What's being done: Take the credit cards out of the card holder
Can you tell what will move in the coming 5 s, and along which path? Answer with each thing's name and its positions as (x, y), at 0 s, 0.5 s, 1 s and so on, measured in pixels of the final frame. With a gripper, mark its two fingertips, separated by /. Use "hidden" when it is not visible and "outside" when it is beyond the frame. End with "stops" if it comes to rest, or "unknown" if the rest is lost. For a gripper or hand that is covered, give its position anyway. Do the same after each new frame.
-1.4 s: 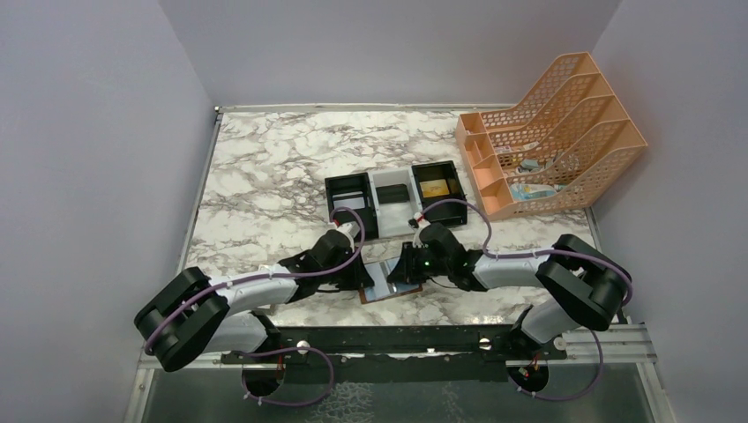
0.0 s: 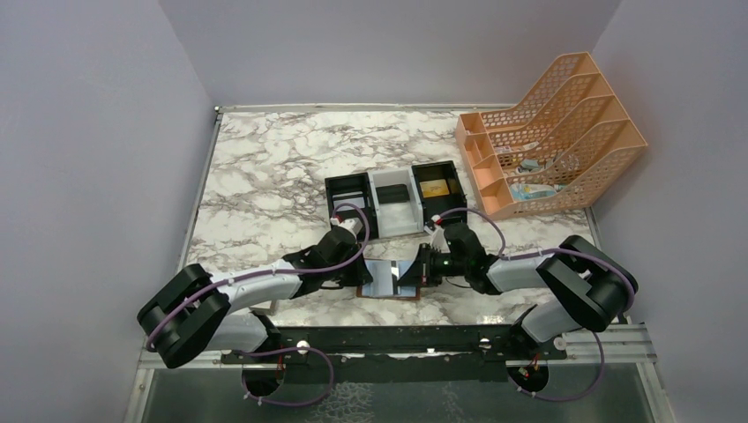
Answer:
gray credit card with black stripe: (388, 278) (388, 278) (388, 278) (388, 278) (388, 278) (390, 276) (394, 273) (399, 269) (400, 265) (401, 259) (400, 252)
robot's left gripper: (369, 278)/(371, 277) (365, 273)/(373, 273) (376, 279)/(380, 279) (379, 278)/(381, 279) (378, 278)/(380, 279) (378, 278)/(379, 278) (378, 278)/(379, 279) (374, 276)/(377, 276) (361, 256)/(380, 258) (324, 234)/(355, 234) (279, 220)/(314, 216)
robot's right gripper: (398, 282)/(399, 283) (398, 282)/(399, 282) (398, 282)/(399, 283) (396, 281)/(399, 282) (396, 278)/(397, 278) (395, 276)/(400, 278) (396, 277)/(397, 278) (405, 269)/(406, 270) (407, 264)/(407, 264) (407, 265)/(408, 265) (406, 254)/(407, 254)

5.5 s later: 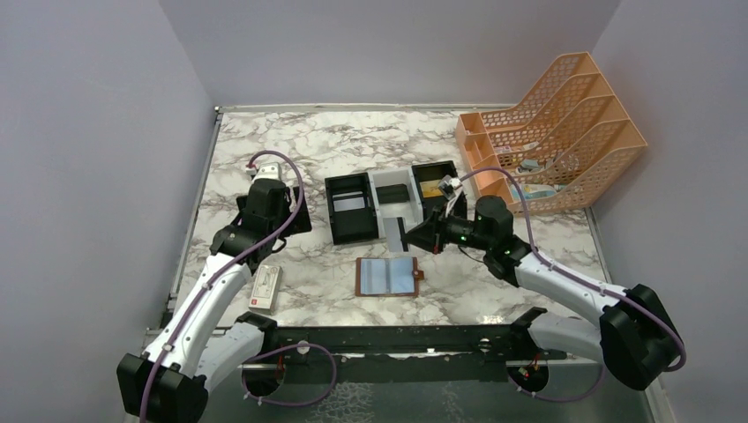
gray credit card with black stripe: (396, 235) (364, 221) hidden hidden hidden hidden hidden hidden (349, 202) stops
robot's left gripper: (267, 222)/(303, 216) (263, 221)/(299, 214) (251, 220)/(288, 210) (249, 219)/(286, 209) (249, 220)/(286, 210) (240, 219)/(277, 206) stops
robot's right gripper: (402, 237)/(402, 237) (371, 223)/(372, 222) (358, 201)/(359, 199) (355, 203)/(355, 202) (352, 204)/(352, 202) (348, 206)/(348, 202) (351, 205)/(352, 198) (345, 191)/(348, 184) (363, 244)/(375, 238) (370, 269)/(385, 264) (366, 271)/(381, 266)

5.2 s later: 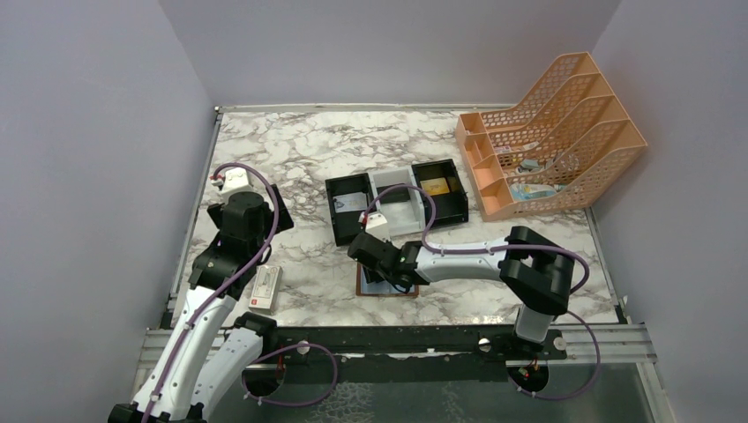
robot's left gripper: (244, 220)/(281, 207) (244, 220)/(281, 208) (246, 220)/(283, 208) (247, 220)/(284, 209) (248, 220)/(284, 209) (248, 220)/(284, 209) (248, 220)/(284, 209) (248, 220)/(285, 209) (263, 220)/(298, 211) (333, 253)/(355, 251) (363, 275)/(376, 275)

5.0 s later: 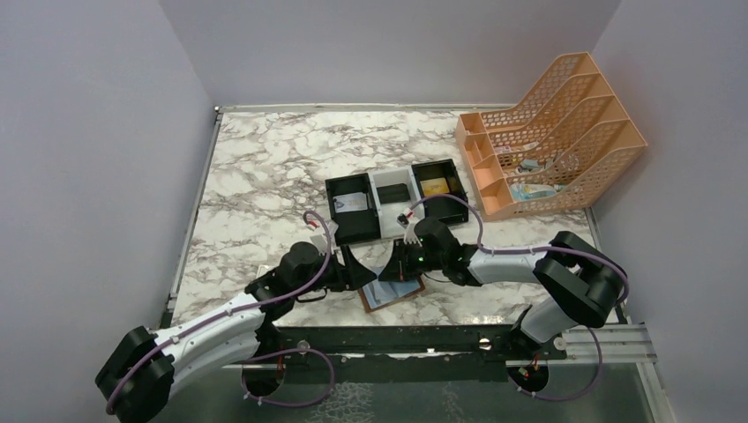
robot's left gripper: (362, 275)/(376, 275) (364, 287)/(376, 287) (373, 291)/(383, 292) (382, 285)/(391, 286) (392, 280)/(399, 281) (413, 281)/(420, 282) (403, 274)/(414, 277) (402, 282)/(405, 282) (404, 280)/(406, 280) (351, 267)/(368, 267) (316, 272)/(343, 264)
robot's right gripper: (379, 278)/(380, 278) (380, 279)/(381, 279) (378, 281)/(380, 281) (379, 279)/(382, 279) (397, 256)/(409, 256) (419, 245)/(432, 245) (409, 257)/(421, 255) (408, 257)/(417, 256) (409, 255)/(419, 255) (398, 260)/(409, 257) (372, 281)/(384, 273)

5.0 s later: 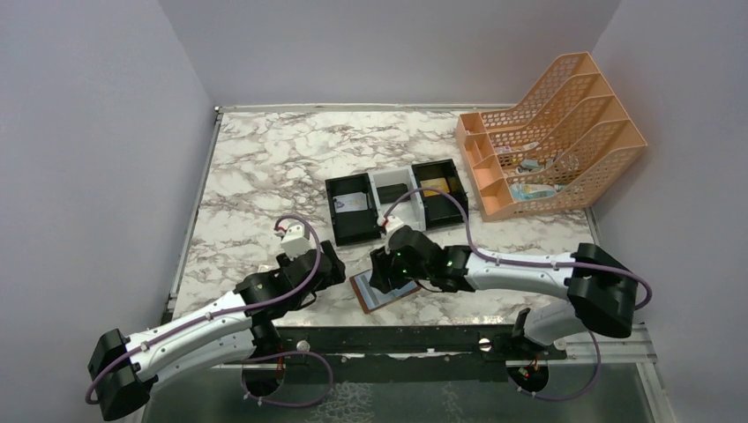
robot's left gripper: (314, 272)/(342, 265) (304, 272)/(334, 262) (302, 270)/(331, 260) (311, 270)/(339, 261) (329, 270)/(354, 264) (344, 277)/(359, 274) (357, 279)/(365, 279) (359, 283)/(366, 284) (363, 286)/(369, 287) (367, 287)/(373, 288) (372, 283)/(379, 284)
robot's right gripper: (371, 281)/(383, 273) (365, 288)/(379, 277) (362, 288)/(379, 274) (362, 285)/(378, 274) (362, 280)/(376, 273) (362, 277)/(375, 272) (361, 277)/(374, 272) (361, 277)/(374, 273) (361, 277)/(374, 273) (361, 278)/(377, 274) (380, 256)/(399, 253)

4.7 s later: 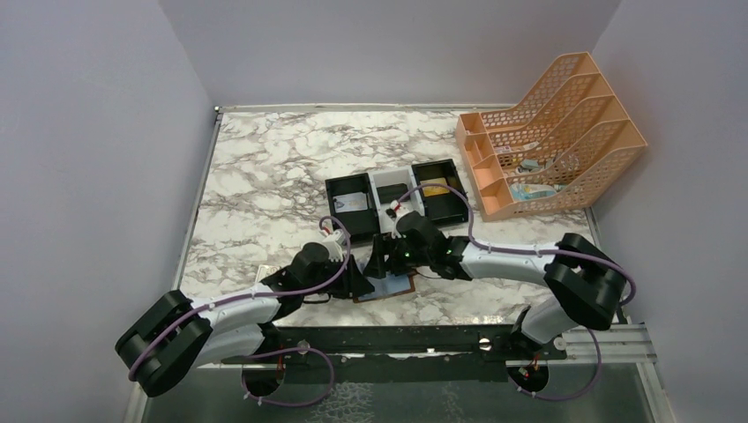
robot's left gripper: (367, 287)/(374, 287) (375, 281)/(385, 282) (396, 275)/(413, 278) (385, 271)/(402, 274) (359, 264)/(378, 263) (367, 264)/(390, 262) (387, 269)/(400, 268) (387, 276)/(397, 273) stops
robot's right gripper: (365, 272)/(382, 268) (399, 249)/(418, 248) (414, 243)/(433, 245) (406, 253)/(415, 253) (398, 260)/(407, 258) (395, 264)/(401, 263) (402, 270)/(408, 269) stops

